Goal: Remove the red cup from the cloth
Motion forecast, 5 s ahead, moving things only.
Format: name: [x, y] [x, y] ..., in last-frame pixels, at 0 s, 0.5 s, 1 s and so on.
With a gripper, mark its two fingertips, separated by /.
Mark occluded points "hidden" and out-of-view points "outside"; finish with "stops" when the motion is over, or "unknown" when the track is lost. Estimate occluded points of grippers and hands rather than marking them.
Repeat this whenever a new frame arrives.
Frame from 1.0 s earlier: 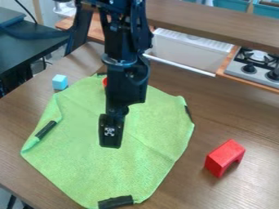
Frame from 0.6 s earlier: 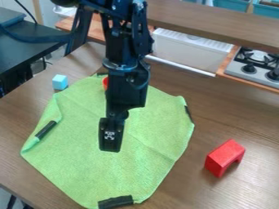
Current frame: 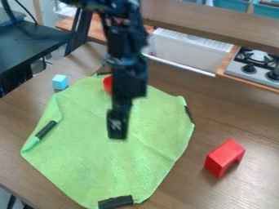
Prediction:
red cup: [113, 86] [113, 86] [113, 86] [113, 85] [111, 85] [113, 86] [113, 86] [116, 84] [133, 77] [175, 79] [200, 93]
black robot gripper: [119, 135]/[124, 110] [116, 98]/[116, 79] [114, 87]/[112, 71] [109, 94]/[108, 77] [111, 99]/[111, 81] [114, 98]/[114, 80] [116, 99]/[116, 82] [118, 93]/[118, 87] [136, 85]/[136, 81] [179, 86]/[179, 82] [204, 101]/[203, 97]

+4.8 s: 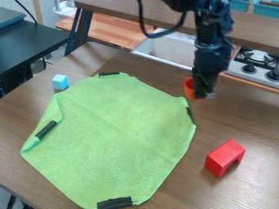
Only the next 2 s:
red cup: [196, 89] [207, 100] [214, 111] stops
black robot gripper: [200, 96]/[199, 93] [209, 107]/[209, 104] [217, 114]/[215, 107] [221, 120]/[213, 103] [197, 91]/[188, 75]

